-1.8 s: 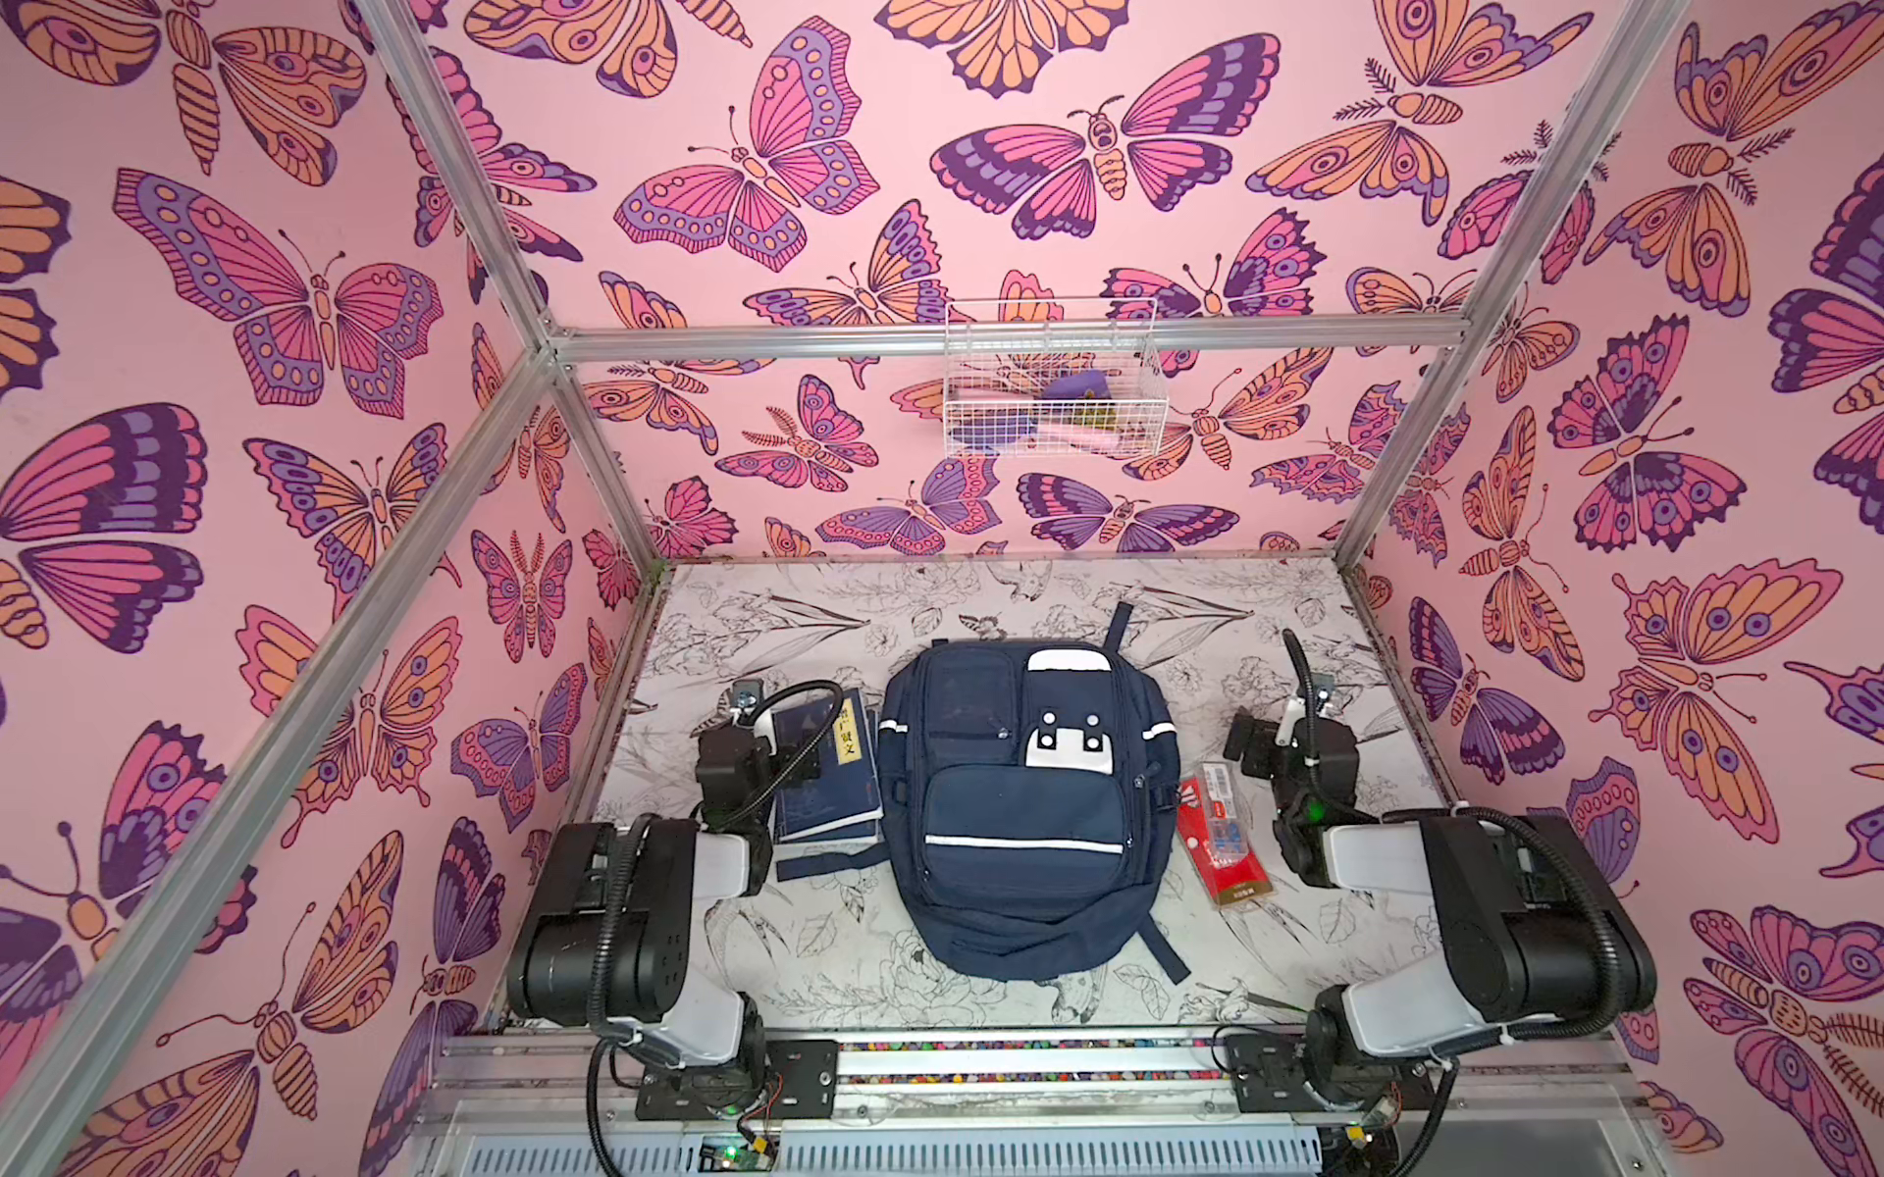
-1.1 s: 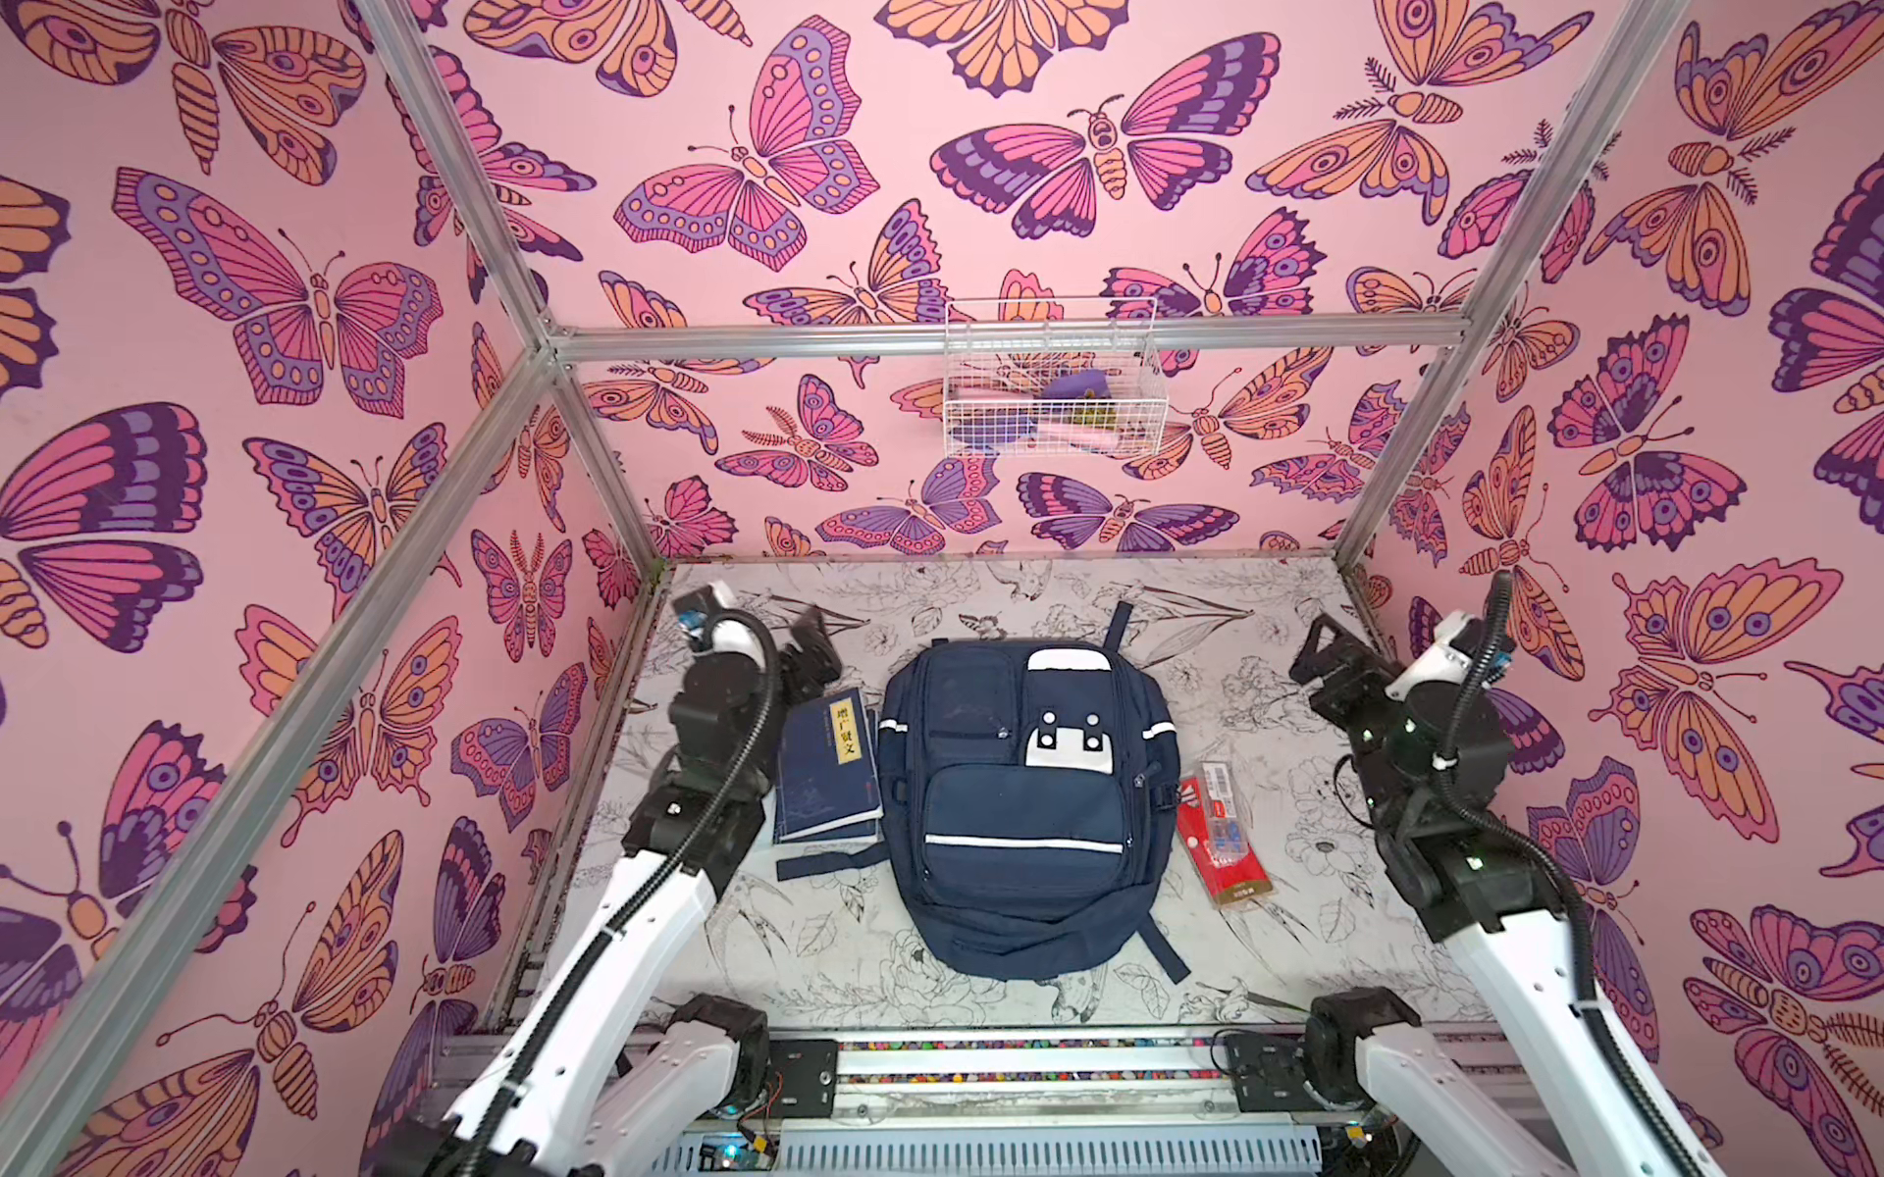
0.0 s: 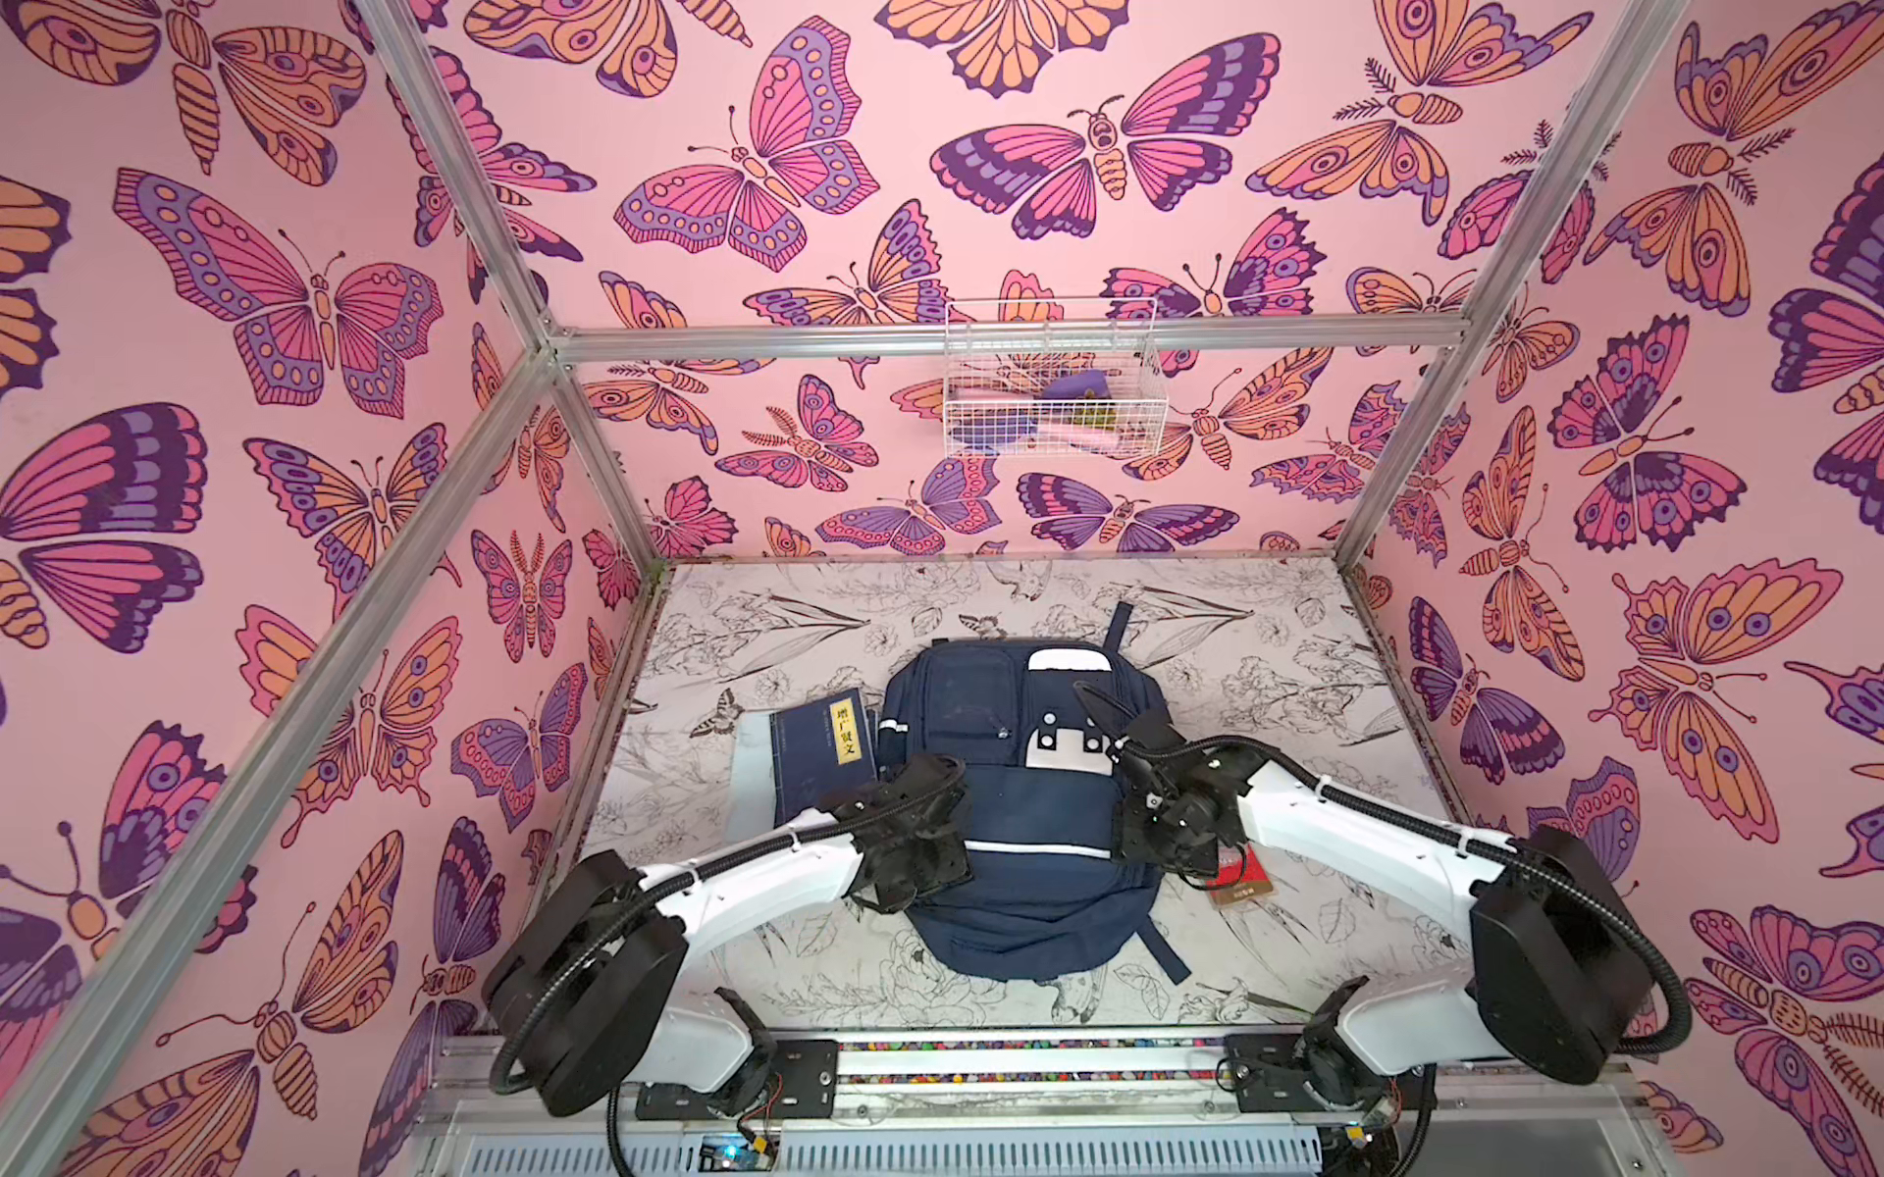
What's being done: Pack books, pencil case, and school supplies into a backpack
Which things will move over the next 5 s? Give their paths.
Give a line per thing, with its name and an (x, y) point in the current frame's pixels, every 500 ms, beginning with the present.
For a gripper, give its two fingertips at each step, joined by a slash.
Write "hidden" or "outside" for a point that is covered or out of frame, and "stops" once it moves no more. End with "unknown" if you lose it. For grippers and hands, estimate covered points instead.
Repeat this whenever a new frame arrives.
navy backpack: (1027, 800) (1042, 767) (1048, 753) (1027, 723) (1019, 710) (1024, 702) (1032, 694) stops
robot's left gripper: (925, 885)/(967, 868) (926, 794)/(951, 780) (935, 856)/(998, 824) (979, 844)/(1040, 810) (961, 813)/(1004, 774) (979, 795)/(981, 792) (989, 754)/(992, 751) (991, 724)/(994, 722) stops
robot's right gripper: (1116, 855)/(1170, 864) (1104, 808)/(1158, 813) (1124, 847)/(1175, 855) (1076, 811)/(1083, 813) (1059, 790)/(1061, 790) (1061, 789)/(1064, 790) (1096, 769)/(1135, 772) (1092, 764)/(1110, 767) (1090, 751)/(1103, 753) stops

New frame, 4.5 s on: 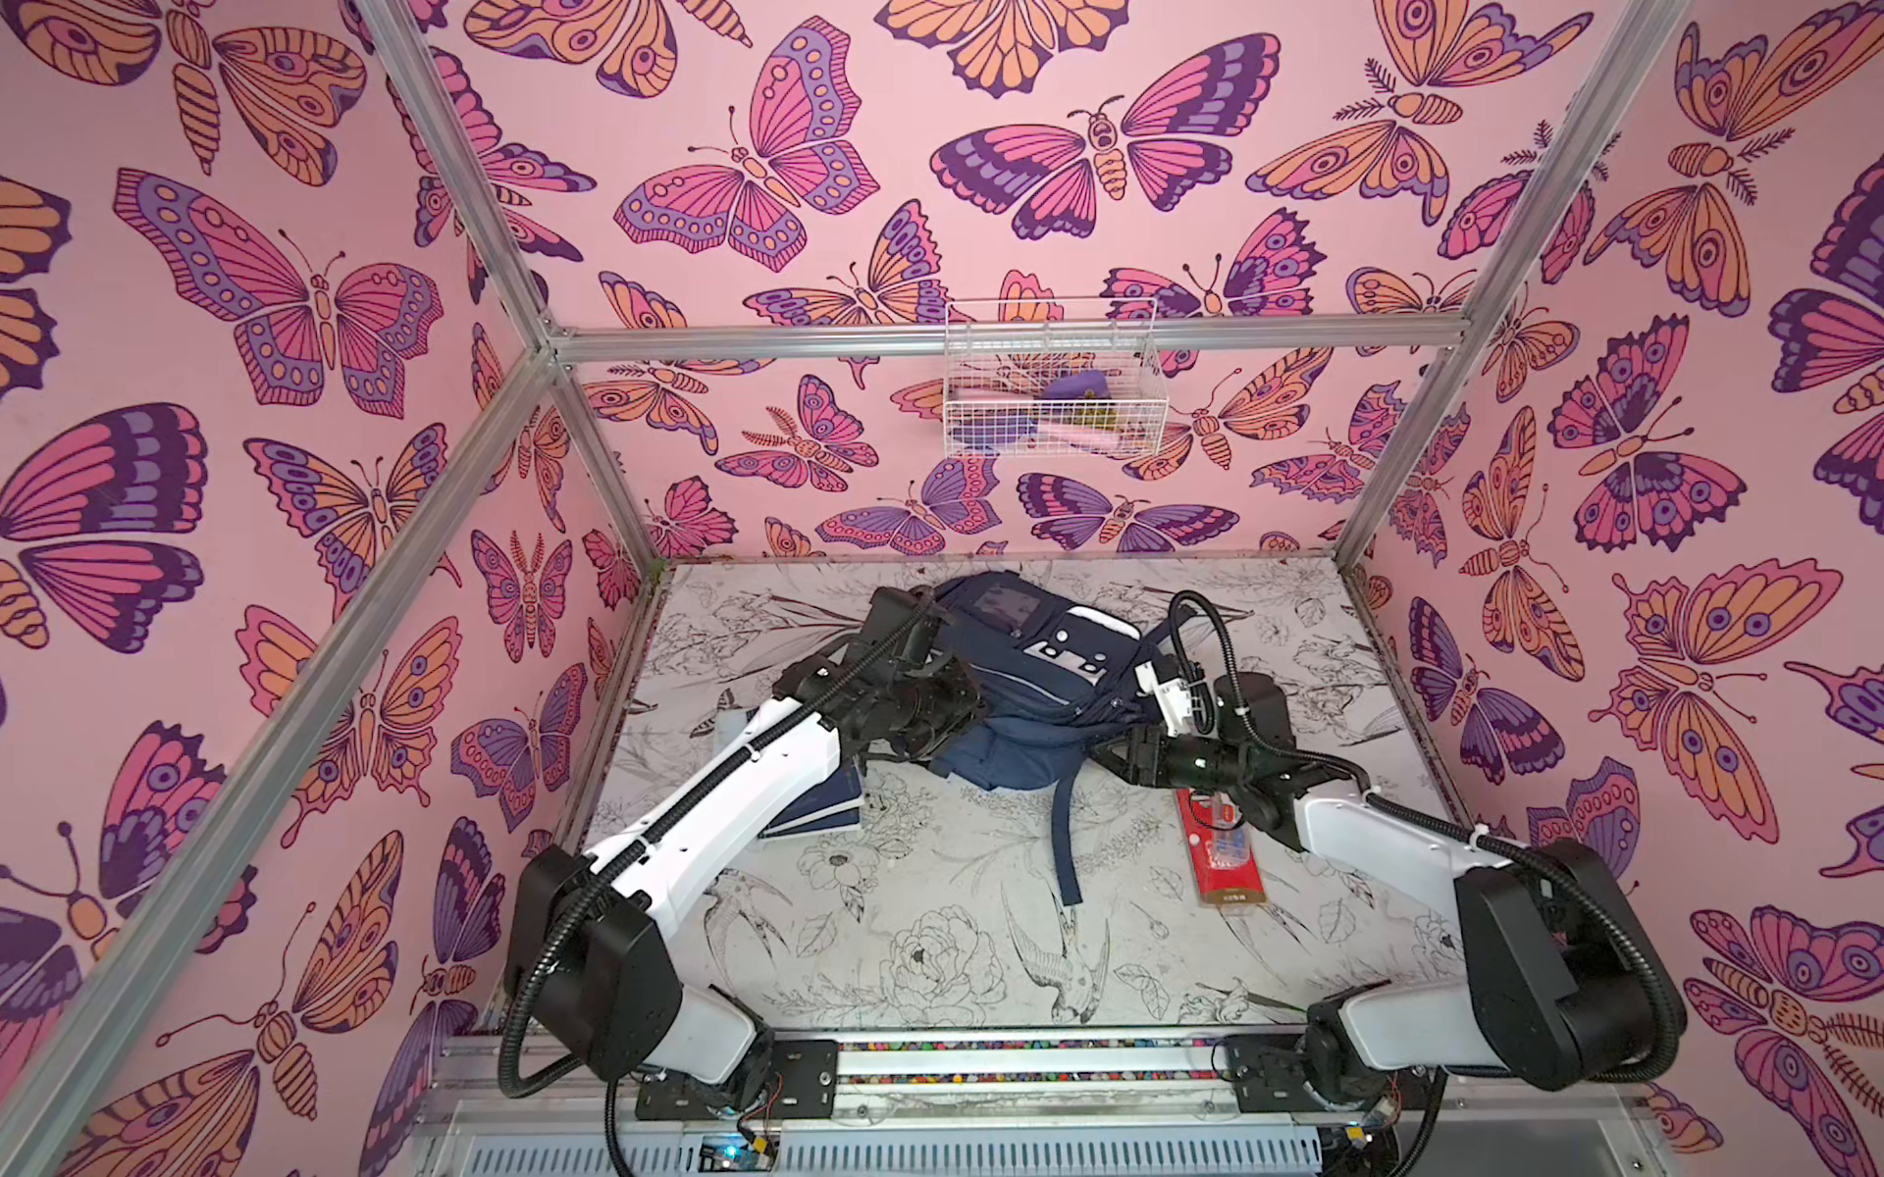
navy backpack: (1036, 680) (1036, 680) (1036, 680) (1036, 680) (1041, 689) (1035, 699) (1033, 707) (1038, 714) (1041, 720) (1054, 721) (1061, 719)
robot's left gripper: (989, 713)/(992, 710) (989, 713)/(992, 710) (989, 712)/(992, 710) (988, 712)/(991, 709) (986, 723)/(989, 721) (999, 762)/(1002, 759) (894, 766)/(928, 719) (923, 779)/(924, 778) (927, 786)/(928, 784) (911, 774)/(938, 735) (950, 776)/(955, 770)
robot's right gripper: (1084, 749)/(1099, 750) (1085, 748)/(1093, 747) (1089, 756)/(1095, 755) (1081, 760)/(1085, 760) (1105, 781)/(1107, 781) (1029, 816)/(1032, 815) (1048, 828)/(1051, 828) (1036, 840)/(1039, 839) (945, 809)/(948, 808) (1032, 819)/(1036, 818) (1026, 825)/(1030, 825)

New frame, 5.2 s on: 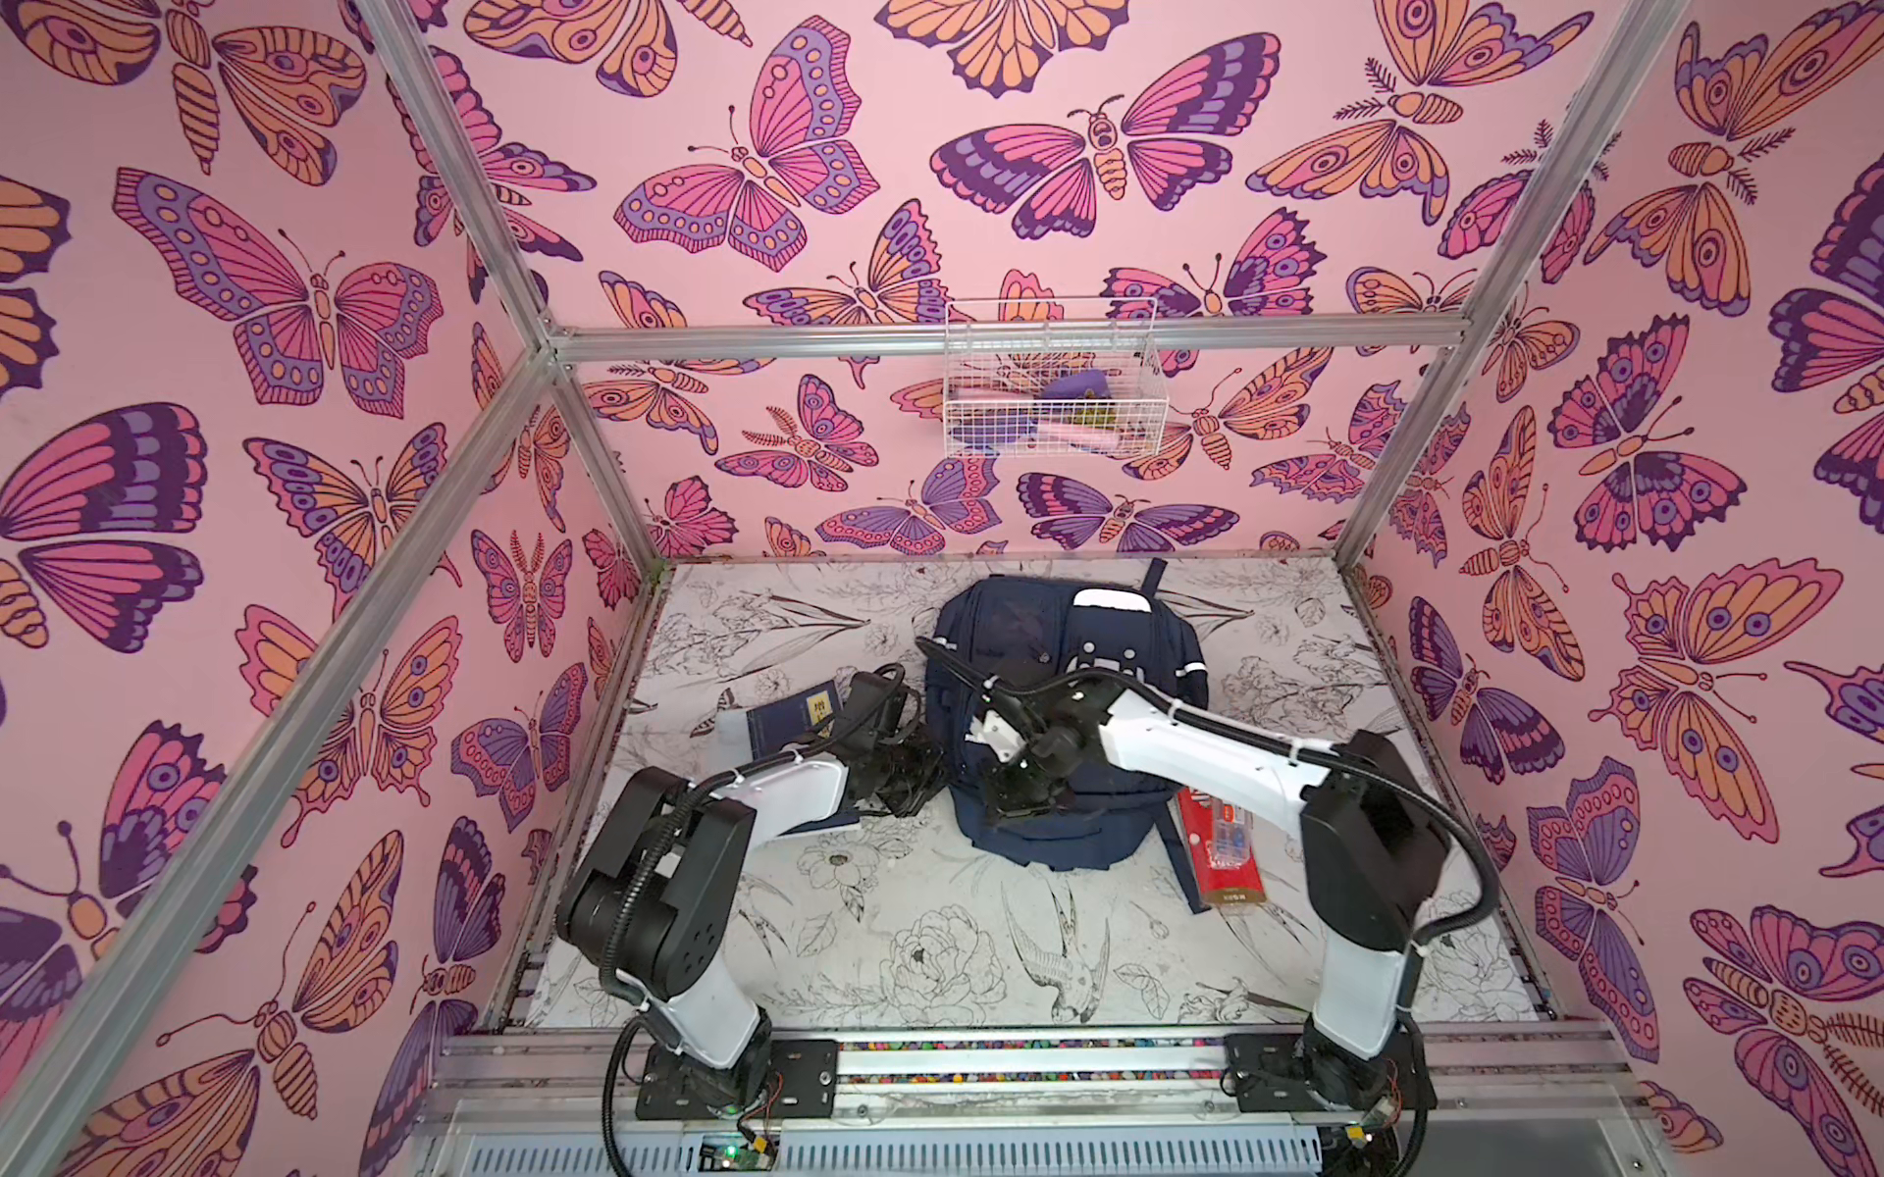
robot's left gripper: (957, 775)/(958, 773) (938, 795)/(941, 790) (956, 792)/(967, 773) (961, 782)/(962, 781) (904, 787)/(931, 749) (761, 804)/(802, 744) (759, 826)/(802, 766) (781, 818)/(816, 769) stops
robot's right gripper: (986, 824)/(989, 824) (968, 820)/(971, 820) (996, 832)/(999, 832) (958, 836)/(961, 836) (928, 814)/(955, 810) (838, 747)/(874, 741) (832, 768)/(870, 764) (830, 778)/(867, 776) (839, 768)/(857, 773) (842, 757)/(850, 760) (855, 765)/(873, 770)

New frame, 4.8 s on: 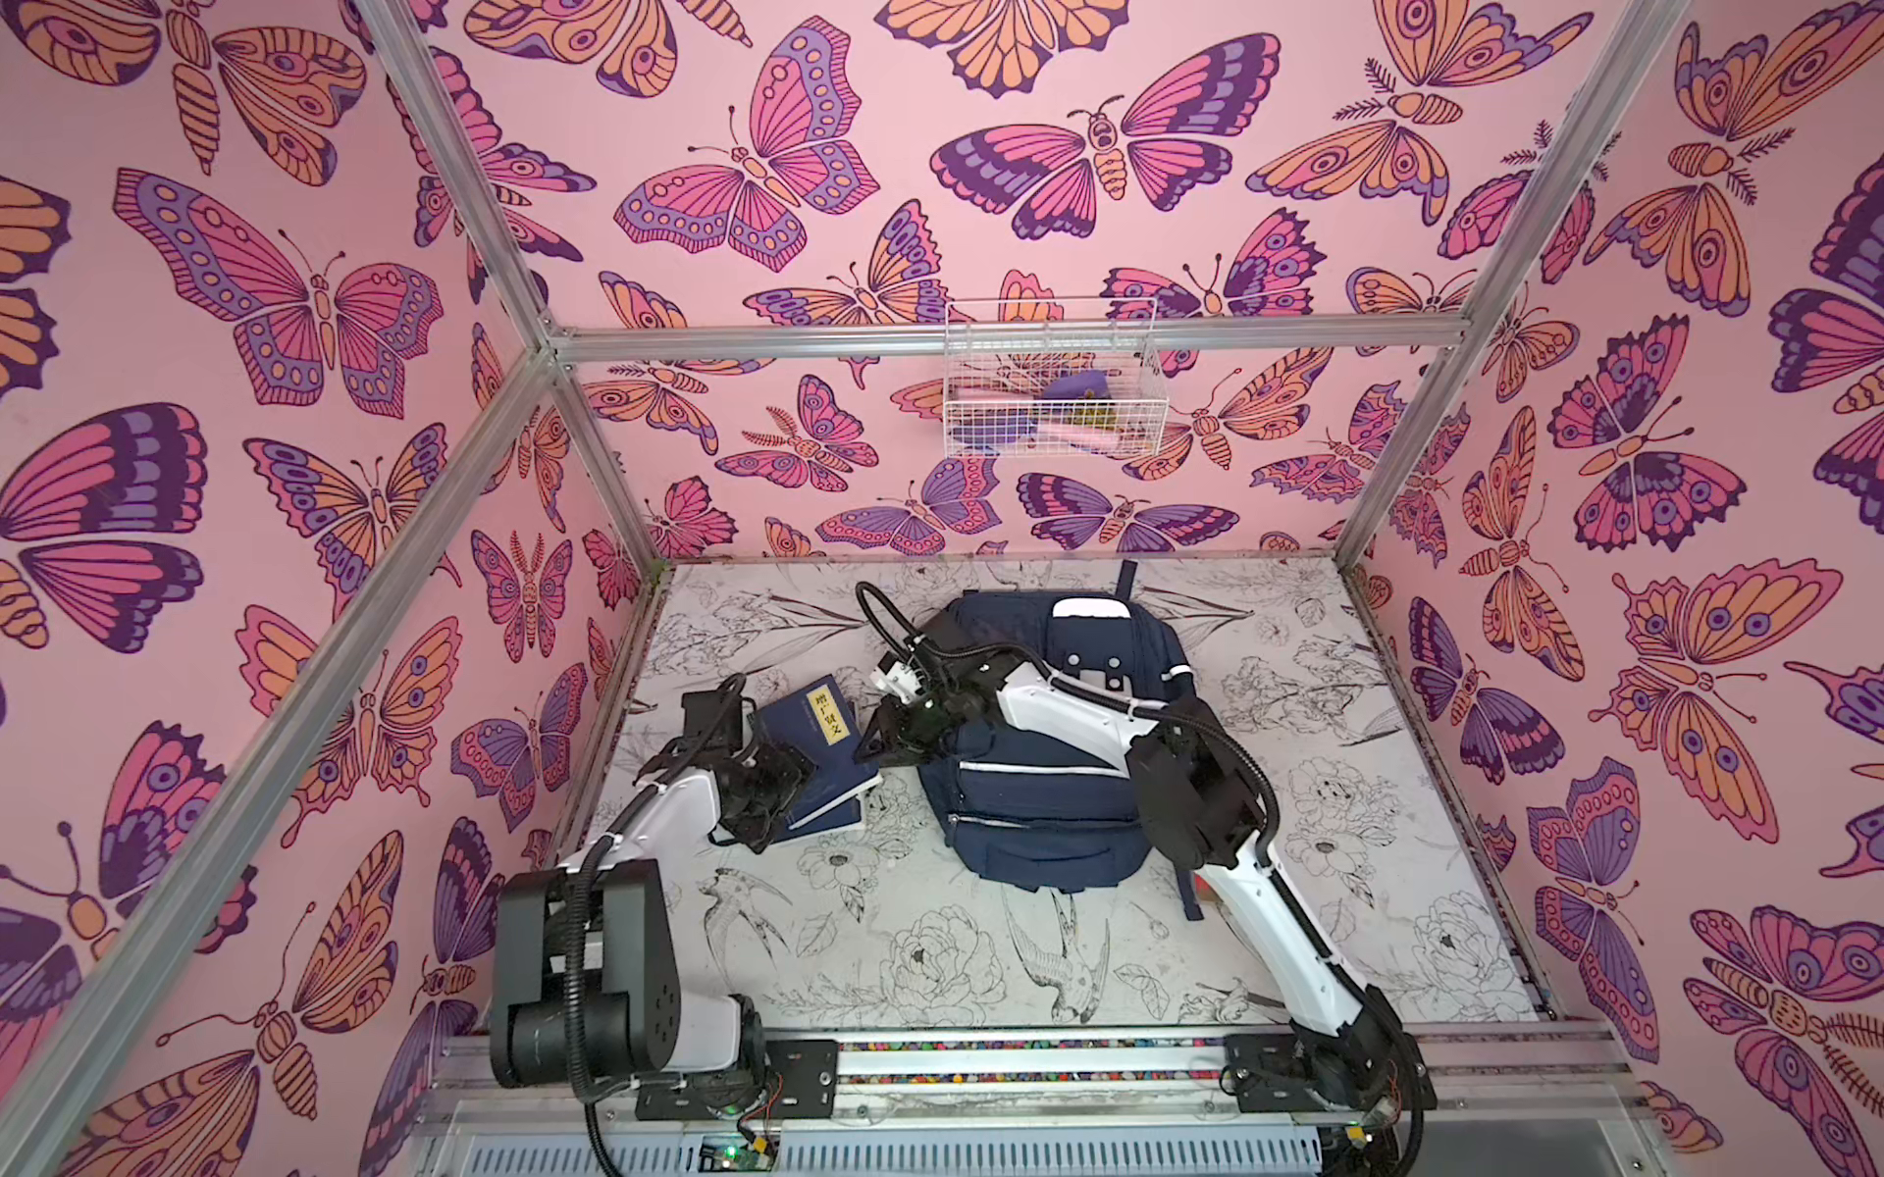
blue book with yellow label: (813, 750) (815, 744) (818, 744) (824, 731) (826, 716) (821, 701) (860, 676) (956, 640) (1016, 628) (1017, 629) (1035, 651)
robot's left gripper: (784, 823)/(820, 772) (793, 820)/(826, 769) (793, 820)/(828, 766) (804, 821)/(829, 759) (814, 774)/(817, 732) (809, 740)/(810, 736) (822, 705)/(823, 700) (928, 667)/(928, 663) (970, 667)/(969, 664) stops
robot's right gripper: (851, 759)/(867, 764) (851, 761)/(869, 766) (861, 764)/(867, 766) (866, 750)/(869, 753) (861, 738)/(863, 741) (862, 734)/(869, 742) (915, 687)/(952, 701) (1014, 615)/(1034, 637) (1035, 604)/(1041, 620) (1059, 609)/(1061, 619) (1052, 627)/(1053, 629)

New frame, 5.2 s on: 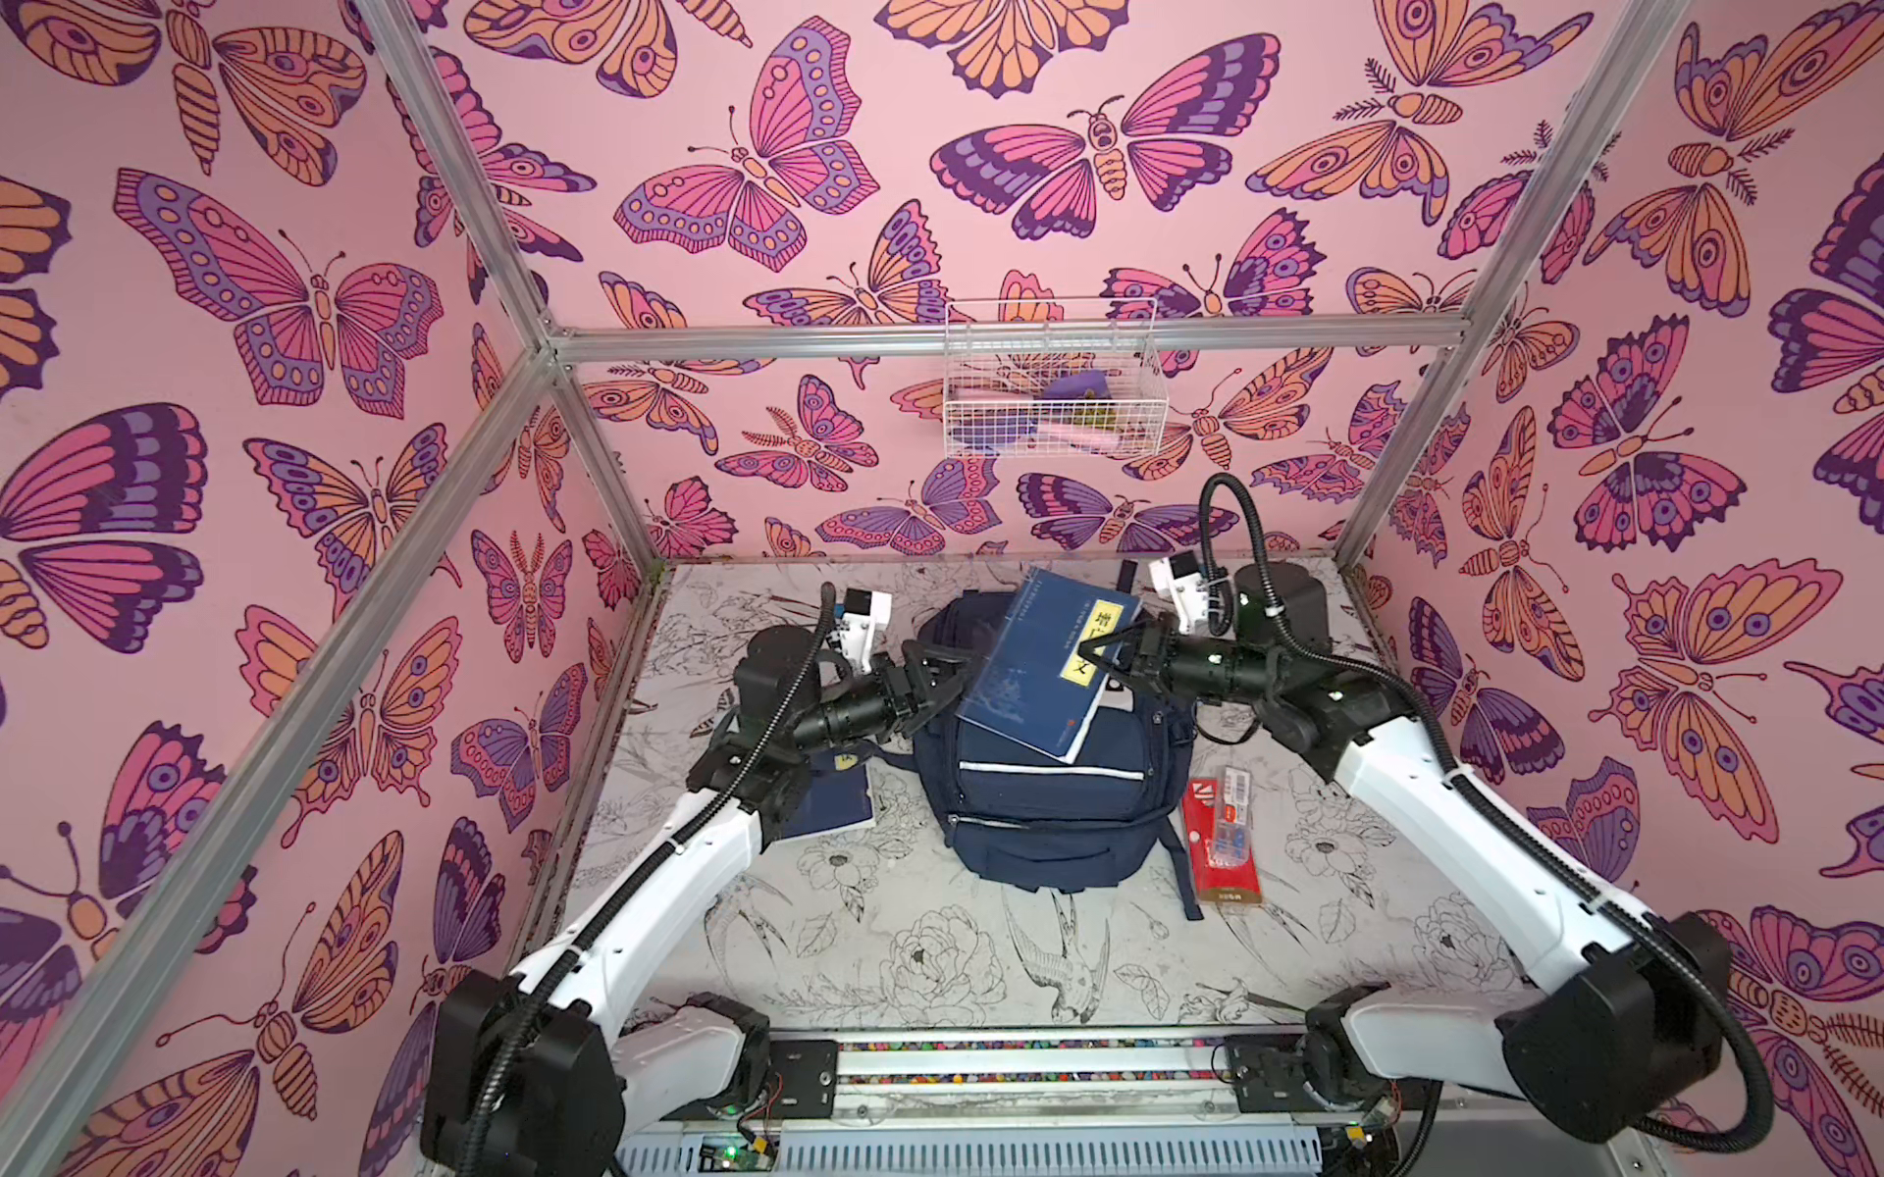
blue book with yellow label: (1048, 665) (1151, 730) (1254, 794) (1216, 785) (1172, 774) (1127, 764) hidden hidden hidden hidden hidden
robot's left gripper: (962, 686)/(982, 662) (1006, 758)/(1061, 778) (1028, 784)/(1077, 829) (1051, 778)/(1053, 780) (1053, 696)/(1056, 698) (1067, 706)/(1070, 707) (1068, 704)/(1071, 706) (1055, 722)/(1058, 723) (1053, 742)/(1056, 743) (911, 740)/(978, 728) (816, 876)/(850, 808)
robot's right gripper: (1081, 648)/(1084, 651) (1252, 748)/(1258, 751) (1276, 780)/(1282, 784) (1259, 782)/(1265, 786) (1211, 765)/(1215, 770) (1152, 753)/(1154, 758) (1076, 721)/(1078, 725) (1108, 730)/(1133, 768) (1191, 760)/(1233, 790) (1134, 737)/(1184, 756) (1082, 748)/(1127, 760)

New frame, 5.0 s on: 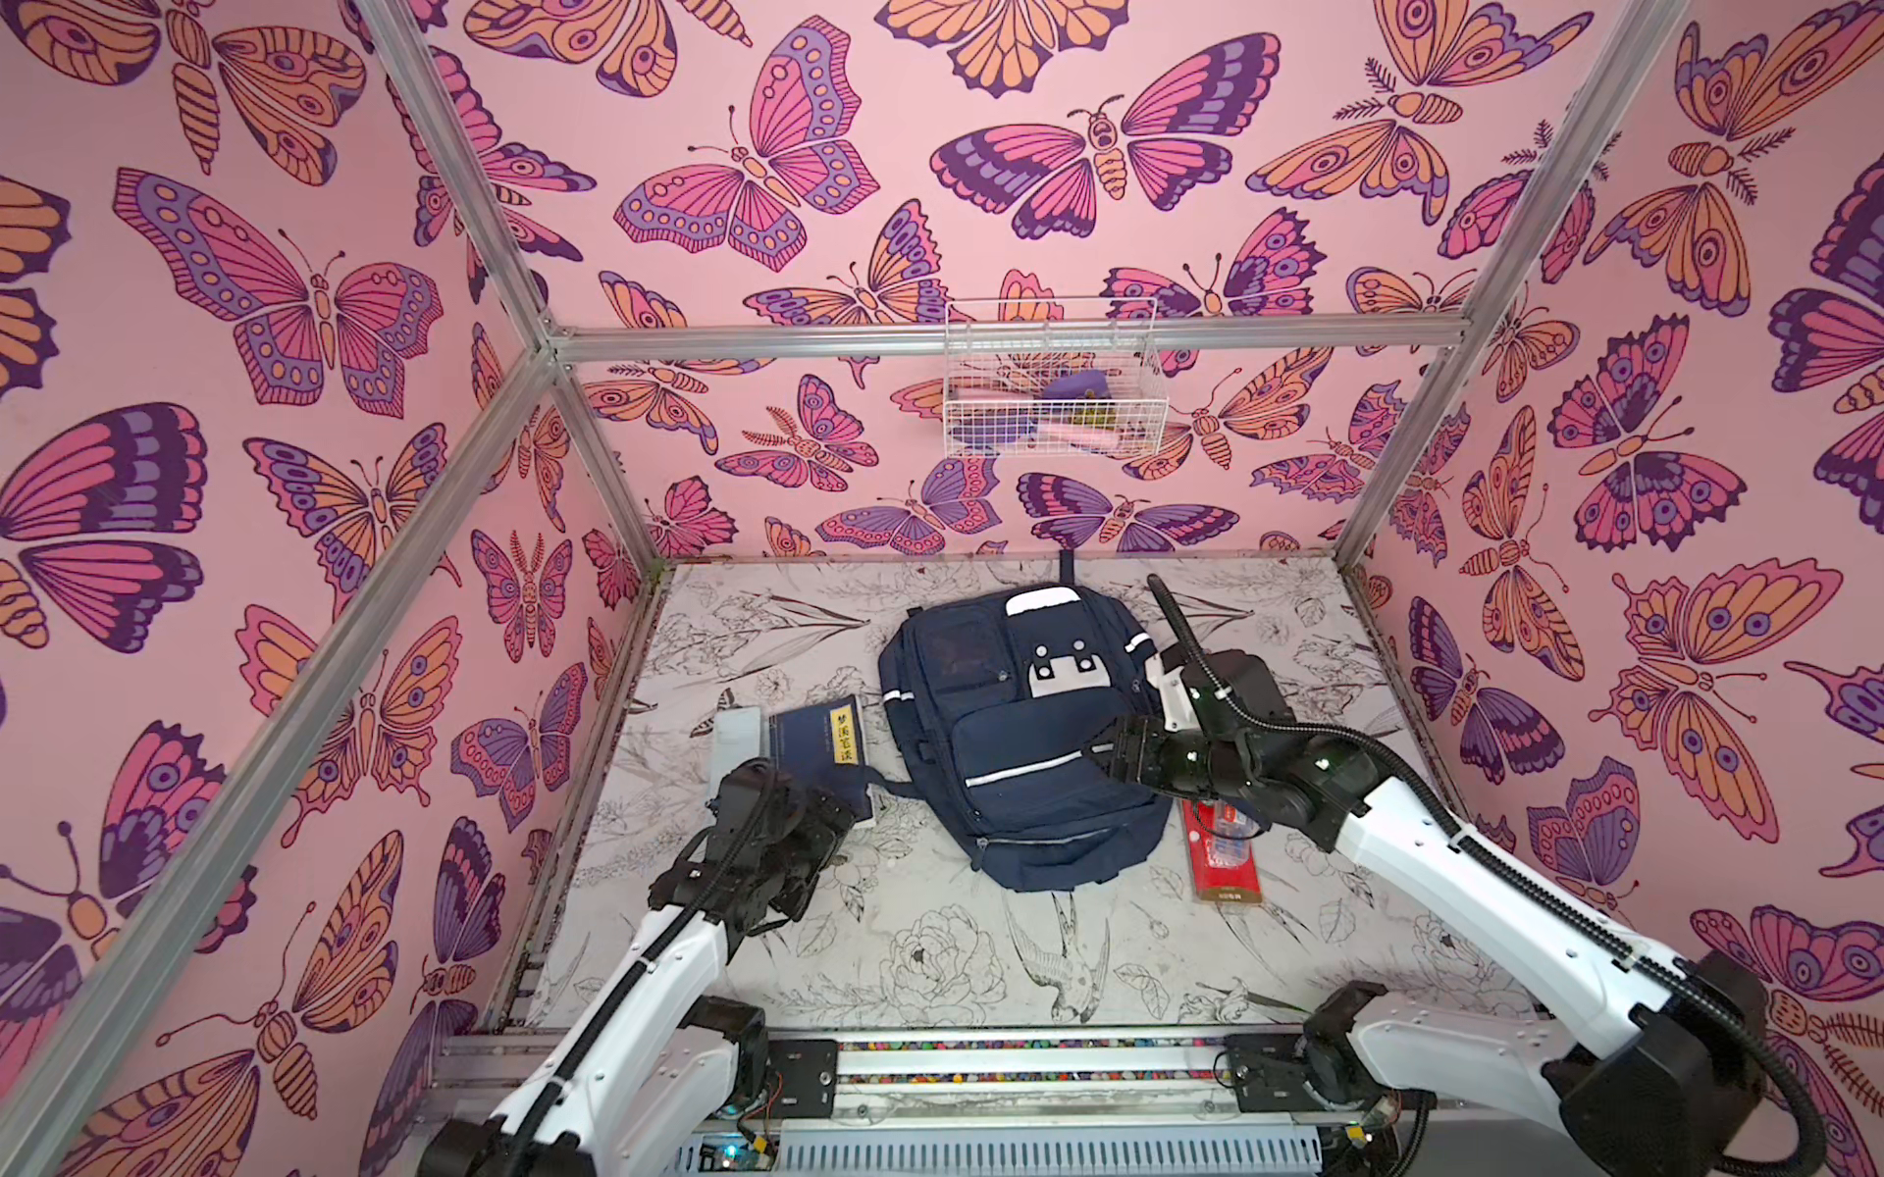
blue book with yellow label: (818, 768) (818, 767) (818, 765) (821, 759) (821, 744) (871, 684) (933, 612) (980, 594) (1017, 593) (1055, 615) (1177, 686)
robot's left gripper: (817, 873)/(853, 807) (832, 843)/(838, 779) (820, 843)/(821, 816) (814, 830)/(816, 799) (813, 804)/(814, 799) (795, 746)/(798, 740) (882, 649)/(886, 645) (967, 635)/(967, 631) (973, 651)/(973, 647) (983, 675)/(984, 653) (1017, 717)/(1073, 719)
robot's right gripper: (1084, 748)/(1129, 760) (1078, 752)/(1120, 763) (1078, 752)/(1118, 762) (1083, 755)/(1123, 765) (1087, 753)/(1126, 764) (1080, 731)/(1118, 742) (1036, 653)/(1073, 679) (1045, 600)/(1065, 639) (1052, 583)/(1057, 606) (1059, 608)/(1061, 612) (1234, 709)/(1238, 714)

